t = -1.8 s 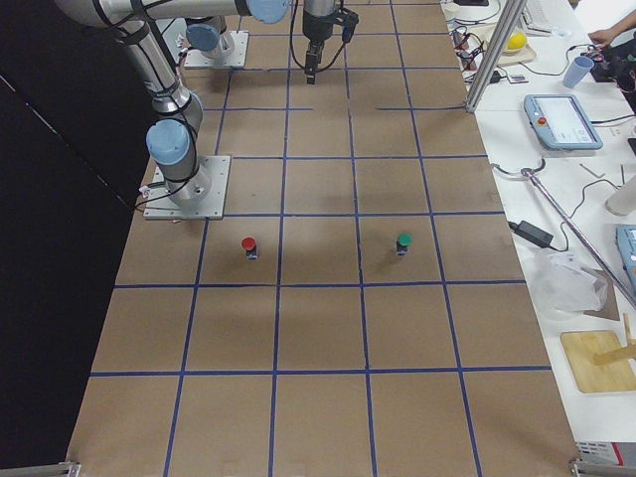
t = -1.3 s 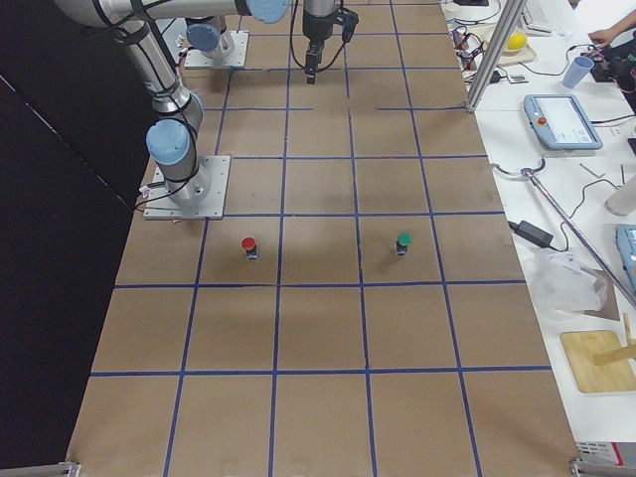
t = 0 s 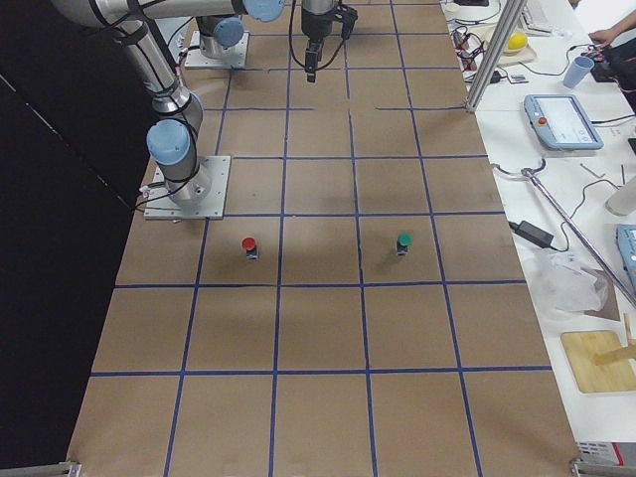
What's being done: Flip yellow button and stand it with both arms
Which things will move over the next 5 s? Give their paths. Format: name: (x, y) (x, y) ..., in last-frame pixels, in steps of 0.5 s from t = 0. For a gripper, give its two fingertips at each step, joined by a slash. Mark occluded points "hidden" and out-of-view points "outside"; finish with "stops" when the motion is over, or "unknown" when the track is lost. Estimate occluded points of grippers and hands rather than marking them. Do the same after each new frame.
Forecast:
robot's left gripper: outside (323, 3)/(325, 12) (324, 10)/(326, 19) (323, 14)/(324, 20) (321, 14)/(322, 20) (321, 15)/(322, 18) (319, 17)/(322, 19) (322, 27)/(328, 28) (326, 24)/(335, 23) (332, 3)/(342, 1) outside
robot's right gripper: (317, 62)/(311, 81) (317, 62)/(311, 82) (317, 63)/(311, 82) (318, 62)/(311, 82) (317, 62)/(311, 82) (317, 63)/(310, 82) (320, 62)/(309, 81) (331, 54)/(309, 70) (346, 49)/(319, 60) (355, 39)/(327, 45) (357, 25)/(328, 28)

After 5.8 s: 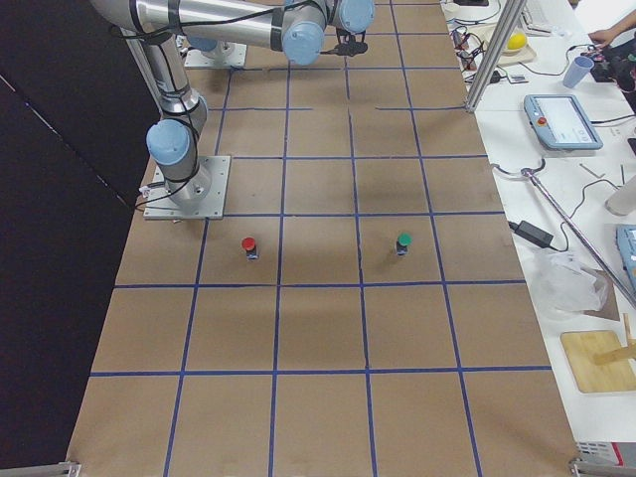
robot's left gripper: (344, 1)/outside (347, 5)/(357, 3) (348, 5)/(358, 4) (346, 6)/(356, 5) (345, 9)/(355, 9) (344, 4)/(354, 4) outside outside outside stops
robot's right gripper: (358, 15)/(329, 18) (359, 13)/(330, 17) (360, 16)/(332, 19) (365, 20)/(337, 24) (364, 21)/(337, 26) (365, 23)/(338, 27) (368, 19)/(340, 23) (369, 12)/(341, 16) (368, 6)/(339, 9) outside/(337, 1) outside

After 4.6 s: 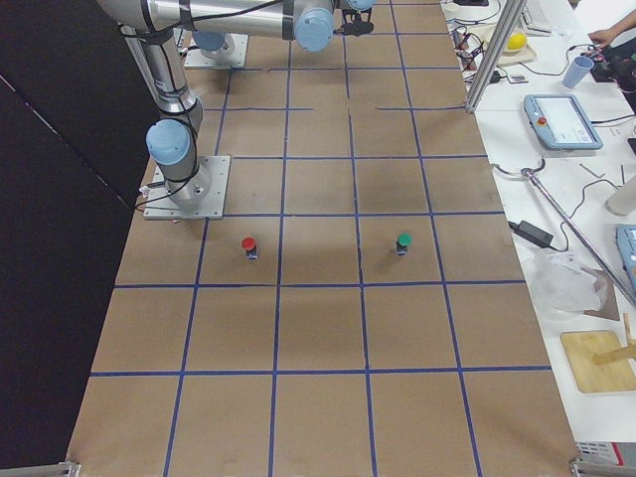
yellow push button: hidden hidden hidden hidden hidden hidden hidden hidden (350, 92) (347, 135) (344, 184)
robot's left gripper: outside outside outside outside outside outside outside outside (341, 7)/outside (337, 19)/(358, 10) (331, 14)/(348, 11)
robot's right gripper: outside outside outside outside outside outside outside (365, 27)/(353, 33) (357, 80)/(348, 88) (351, 138)/(340, 144) (351, 181)/(340, 185)

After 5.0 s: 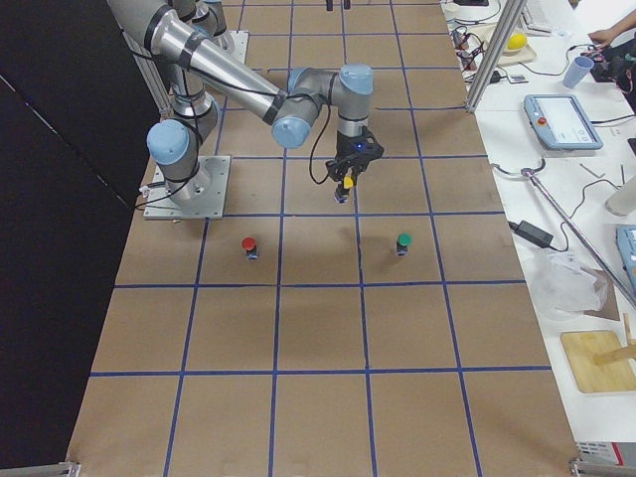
yellow push button: (344, 189) (343, 206) (342, 222) (341, 239) (334, 236) stops
robot's left gripper: (331, 12)/(347, 11) outside/(339, 4) outside stops
robot's right gripper: (352, 185)/(341, 189) (352, 212)/(340, 215) (352, 229)/(339, 231) (350, 239)/(338, 241) (342, 234)/(330, 236) (337, 236)/(324, 238) (339, 234)/(320, 238) (345, 229)/(321, 235) (356, 207)/(330, 217) (356, 153)/(339, 167) (341, 90)/(331, 109)

